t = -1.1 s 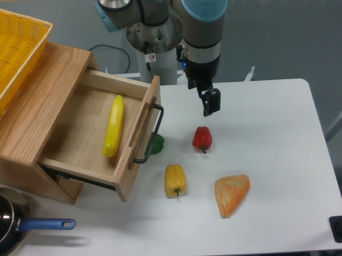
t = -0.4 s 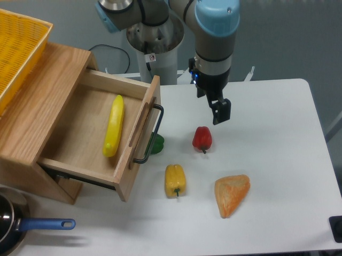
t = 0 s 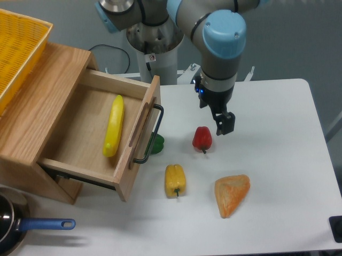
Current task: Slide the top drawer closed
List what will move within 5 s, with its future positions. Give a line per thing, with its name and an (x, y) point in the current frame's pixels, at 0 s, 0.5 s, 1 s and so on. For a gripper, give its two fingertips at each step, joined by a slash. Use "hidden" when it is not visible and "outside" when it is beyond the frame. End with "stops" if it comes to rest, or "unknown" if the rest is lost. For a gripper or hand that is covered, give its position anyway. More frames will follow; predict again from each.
wooden drawer with black handle: (104, 133) (104, 133) (104, 133) (104, 133) (104, 133) (104, 133) (104, 133) (101, 133) (94, 131) (86, 129) (77, 126)
yellow banana: (114, 126) (114, 126) (114, 126) (114, 126) (114, 126) (114, 126) (114, 126) (112, 125) (105, 124) (97, 121) (89, 119)
gripper: (218, 133)/(203, 108) (235, 141)/(214, 119) (233, 142)/(204, 127) (213, 144)/(183, 131) (212, 144)/(181, 132) (204, 147)/(172, 135) (195, 148)/(164, 136) (190, 146)/(159, 134) (183, 146)/(152, 133) (175, 145)/(144, 131) (163, 145)/(132, 131)

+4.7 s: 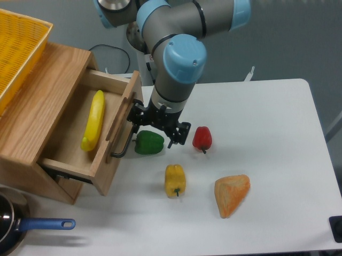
wooden drawer with black handle: (82, 127) (72, 125) (63, 123) (56, 121) (49, 119) (43, 117) (40, 116) (38, 116) stops
yellow banana: (94, 121) (85, 118) (77, 116) (69, 114) (64, 113) hidden hidden hidden hidden hidden hidden
gripper: (169, 145)/(139, 131) (158, 145)/(128, 130) (149, 145)/(119, 130) (141, 144)/(111, 129) (134, 143)/(104, 128) (127, 143)/(97, 127) (123, 143)/(94, 127) (121, 142)/(91, 127) (122, 143)/(92, 127) (162, 146)/(134, 128) (213, 144)/(192, 121)

